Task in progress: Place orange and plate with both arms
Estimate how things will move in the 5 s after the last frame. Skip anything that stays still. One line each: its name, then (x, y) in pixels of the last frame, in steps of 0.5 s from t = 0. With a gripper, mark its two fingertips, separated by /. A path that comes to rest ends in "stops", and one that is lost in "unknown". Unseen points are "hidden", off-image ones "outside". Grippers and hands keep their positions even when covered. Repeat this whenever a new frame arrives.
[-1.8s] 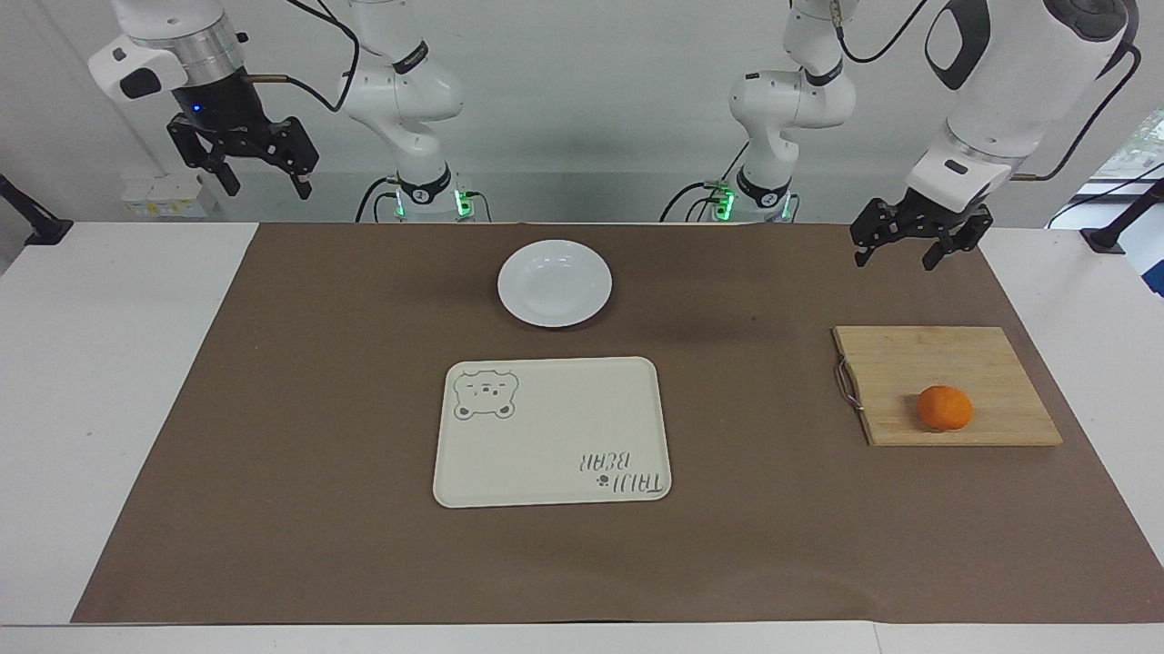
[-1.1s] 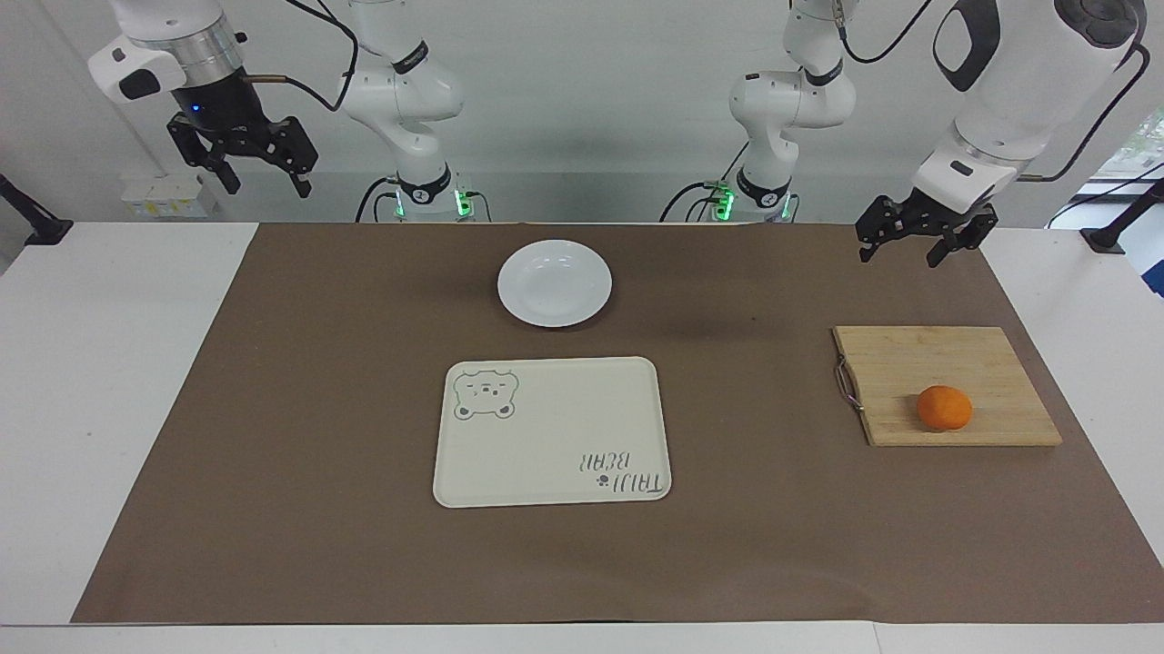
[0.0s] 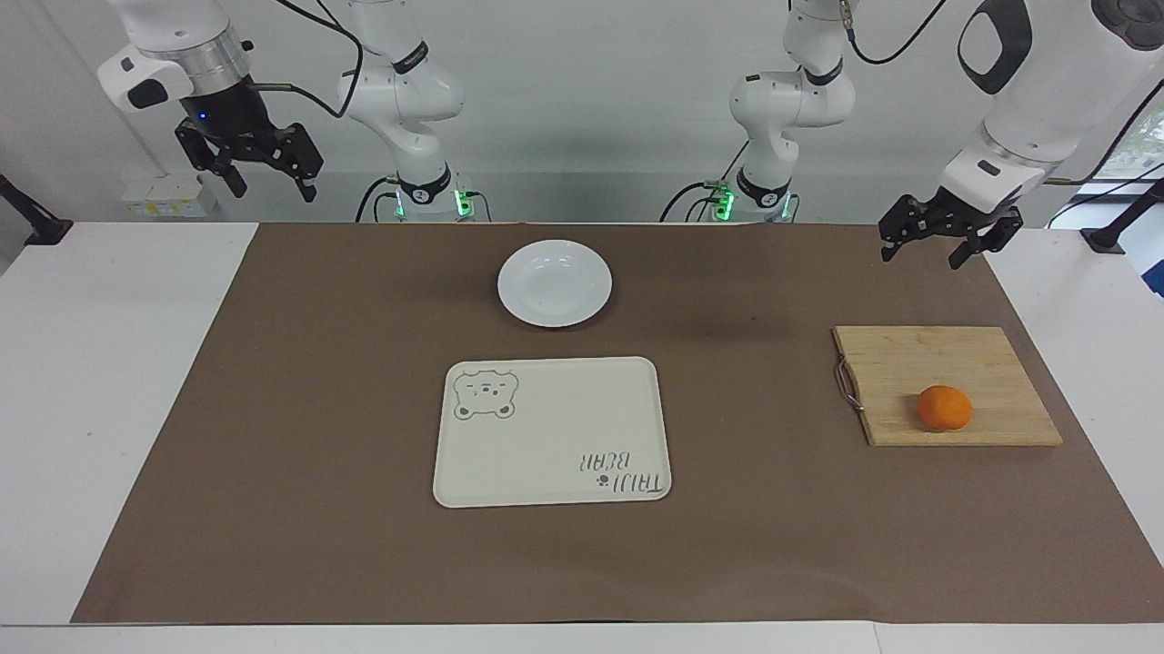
orange: (944, 407) (944, 407) (944, 407) (944, 407) (944, 407) (944, 407) (947, 407) (971, 390) (945, 346) (911, 303) (831, 282)
robot's left gripper: (889, 256)/(953, 262) (908, 255)/(971, 263) (954, 286)/(1017, 294) (966, 345)/(1027, 354) (950, 389)/(1009, 398) (929, 407)/(984, 416) (921, 415)/(961, 422) (944, 401)/(987, 405) (918, 365)/(962, 363) (888, 307)/(934, 306) (796, 295)/(839, 293)

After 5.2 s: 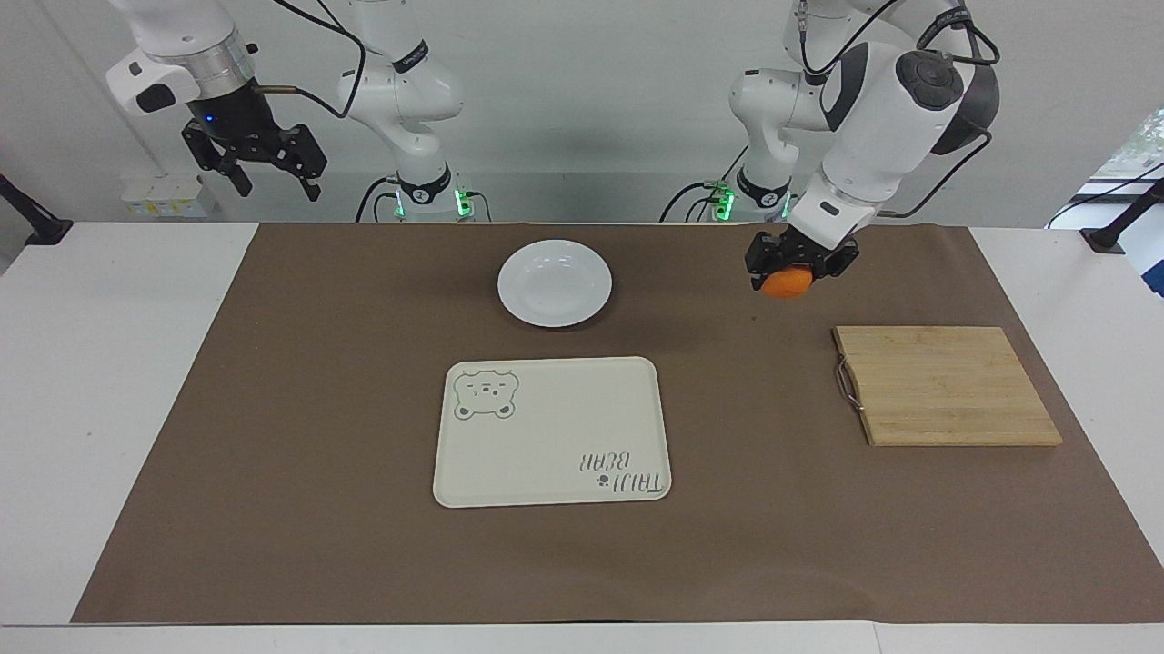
orange: (788, 278) (703, 270) (630, 274) (579, 271) (553, 270) (545, 266) stops
robot's left gripper: (758, 287)/(799, 288) (675, 275)/(711, 283) (604, 277)/(638, 288) (553, 273)/(586, 282) (521, 278)/(560, 288) (555, 279)/(600, 290) (637, 321)/(687, 328) (751, 343)/(805, 352) (832, 330)/(892, 337) (865, 287)/(928, 290) (864, 275)/(924, 273)
robot's right gripper: (249, 190)/(313, 195) (249, 190)/(313, 195) (249, 190)/(313, 195) (250, 190)/(313, 195) (250, 191)/(313, 195) (287, 200)/(346, 194) (350, 204)/(398, 188) (392, 224)/(428, 202) (421, 246)/(449, 226) (462, 264)/(489, 248) (490, 279)/(516, 265)

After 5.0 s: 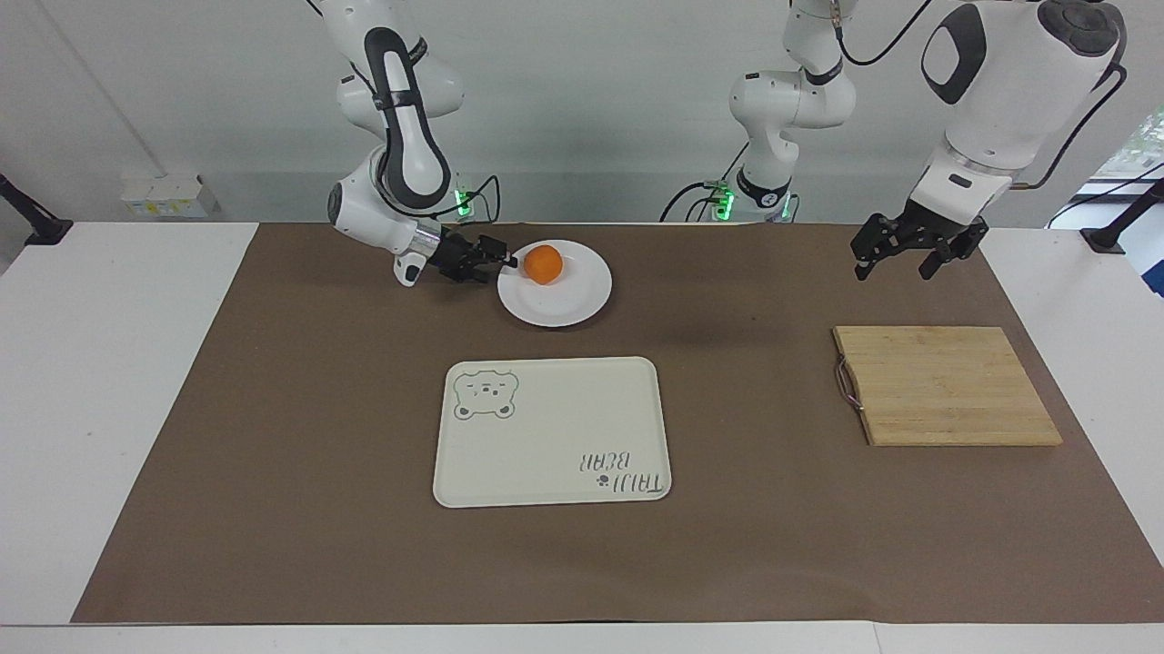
orange: (544, 265) (544, 265) (544, 265) (549, 266) (570, 272) (594, 278) (569, 268) (581, 314) (587, 394) (594, 425) (593, 420)
white plate: (555, 283) (555, 283) (555, 283) (558, 285) (565, 285) (565, 273) (554, 276) (550, 329) (553, 408) (558, 430) (560, 427)
robot's right gripper: (489, 278)/(515, 264) (493, 279)/(517, 267) (509, 273)/(512, 272) (512, 274)/(514, 273) (519, 269)/(521, 268) (516, 258)/(517, 257) (494, 247)/(495, 246) (488, 297)/(489, 296) (500, 385)/(501, 384) (504, 405)/(505, 405) (507, 401)/(508, 400)

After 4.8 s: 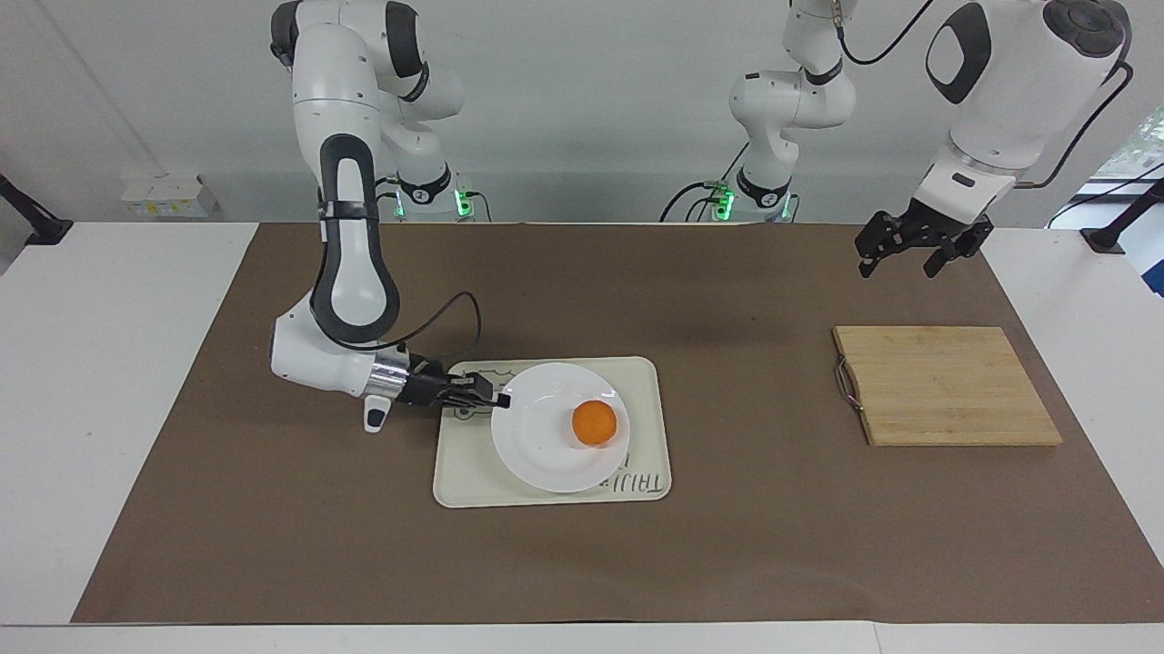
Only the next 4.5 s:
robot's right gripper: (506, 403)/(508, 402) (498, 403)/(507, 399) (450, 404)/(480, 391) (372, 381)/(421, 373) (293, 330)/(353, 325) (245, 242)/(311, 242) (237, 221)/(305, 223) stops

